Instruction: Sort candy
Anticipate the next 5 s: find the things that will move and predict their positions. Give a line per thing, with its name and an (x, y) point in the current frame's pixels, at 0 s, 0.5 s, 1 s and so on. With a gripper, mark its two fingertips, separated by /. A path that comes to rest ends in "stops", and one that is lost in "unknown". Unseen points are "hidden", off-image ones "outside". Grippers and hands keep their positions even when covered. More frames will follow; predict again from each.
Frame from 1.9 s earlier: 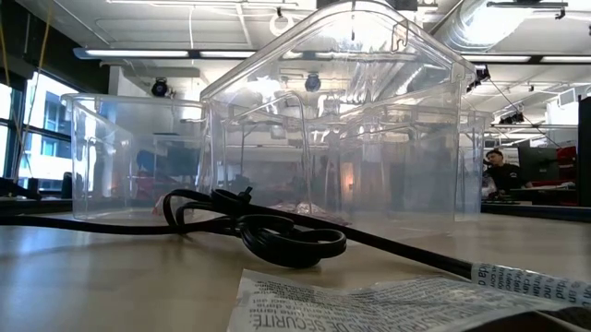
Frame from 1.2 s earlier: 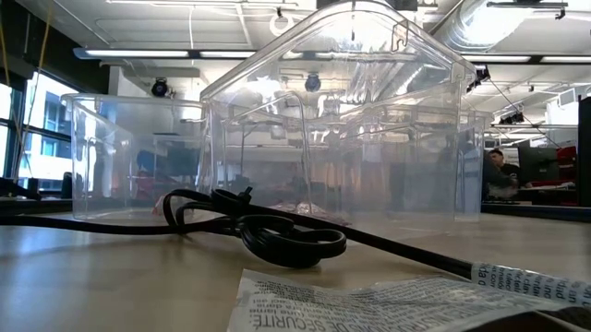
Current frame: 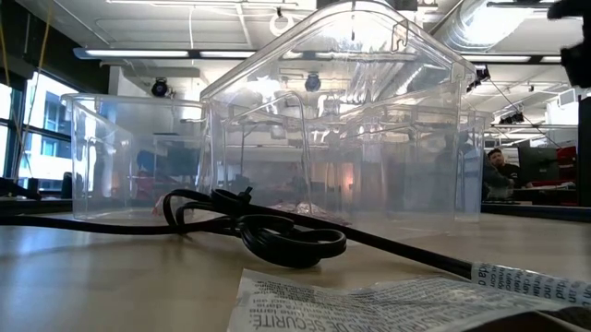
clear plastic bin: (334, 127) (334, 127) (334, 127) (334, 127) (334, 127) (334, 127) (334, 127) (247, 130) (243, 148) stops
clear plastic bin: (148, 159) (148, 159) (148, 159) (148, 159) (148, 159) (148, 159) (148, 159) (105, 164) stops
red wrapped candy: hidden hidden hidden hidden hidden hidden hidden (326, 34) (276, 32) (194, 80) (100, 174)
robot's right gripper: outside outside outside outside outside outside outside (294, 43)/(295, 45) (243, 16)/(244, 18) (192, 40)/(193, 43) (144, 66)/(158, 79)

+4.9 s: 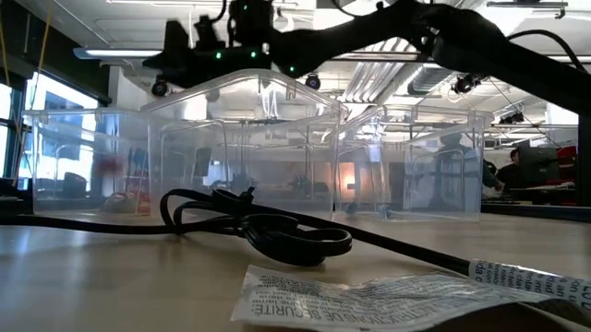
red wrapped candy: (108, 166) (68, 204) stops
red wrapped candy: hidden hidden hidden hidden hidden hidden hidden hidden hidden (278, 8) (230, 20)
robot's right gripper: (145, 59)/(157, 72) (181, 80)/(191, 88) (273, 78)/(275, 84) (366, 51)/(368, 58) (513, 40)/(508, 69) outside outside outside outside outside (231, 18)/(232, 19)

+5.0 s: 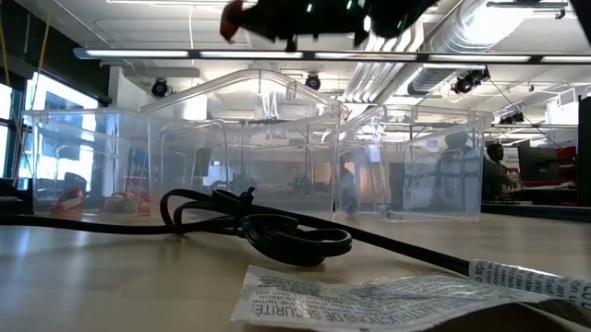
red wrapped candy: (230, 20) (184, 42) (132, 200) stops
robot's right gripper: (231, 18)/(232, 19) (184, 38)/(188, 44) (173, 57)/(185, 65) (281, 98)/(283, 101) (391, 40)/(390, 49) (560, 8)/(545, 40) outside outside outside outside outside

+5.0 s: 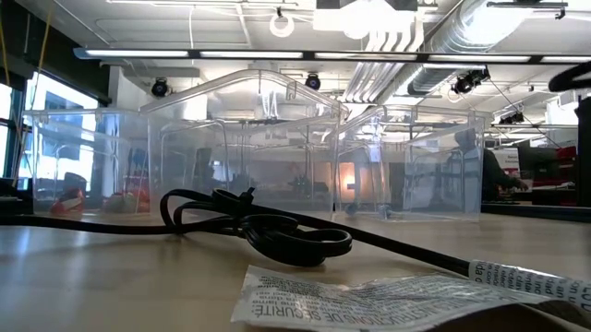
blue wrapped candy: hidden hidden hidden hidden (387, 100) (372, 190) (368, 208) stops
robot's right gripper: outside outside outside (413, 56)/(413, 56) (391, 99)/(393, 100) (382, 66)/(389, 77) outside outside outside outside outside

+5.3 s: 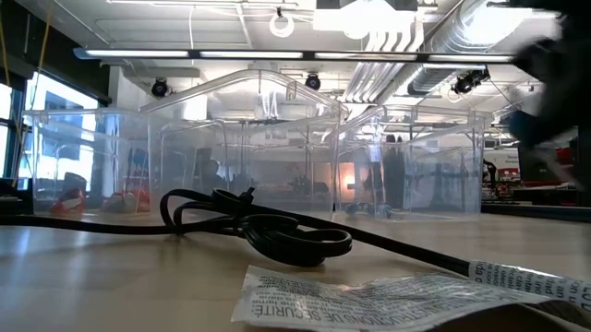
blue wrapped candy: (520, 125) (414, 28) (384, 127) (360, 206) (357, 205) stops
robot's left gripper: outside outside outside outside outside (202, 18)/(208, 9) (163, 65)/(168, 57) (107, 95)/(111, 87) (21, 141)/(22, 142) outside outside
robot's right gripper: (530, 154)/(529, 154) (412, 49)/(412, 49) (383, 79)/(386, 78) (366, 95)/(374, 93) (367, 97)/(373, 94) (326, 82)/(331, 87) (284, 95)/(286, 102) (269, 73)/(271, 82) (273, 80)/(274, 89) (275, 84)/(276, 93) (277, 86)/(278, 96)

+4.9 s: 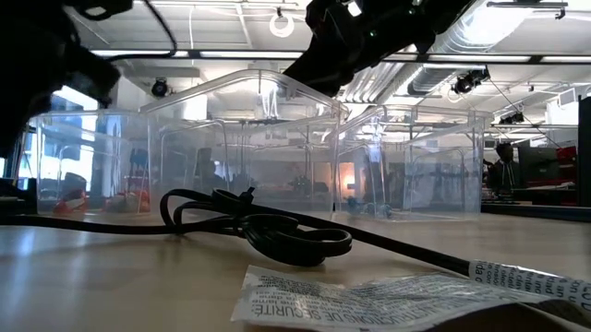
clear plastic bin: (243, 148) (243, 148) (243, 148) (249, 145) (269, 146) (277, 147) (281, 148) stops
pink wrapped candy: hidden hidden hidden hidden (72, 217) (71, 217) (70, 217) (67, 211) (63, 206) (72, 181) (48, 207)
robot's left gripper: outside outside outside outside (50, 220)/(50, 220) (96, 181)/(96, 181) (51, 203)/(45, 209) (44, 206)/(26, 224) (32, 222)/(21, 231) (48, 174)/(48, 174) (118, 92)/(118, 92)
robot's right gripper: (276, 85)/(277, 94) (277, 86)/(278, 96) (277, 84)/(278, 94) (287, 90)/(285, 101) (290, 88)/(286, 99) (290, 88)/(287, 100) (290, 88)/(286, 100) (289, 87)/(286, 100) (289, 88)/(287, 100) (289, 88)/(286, 100) (280, 72)/(277, 84)

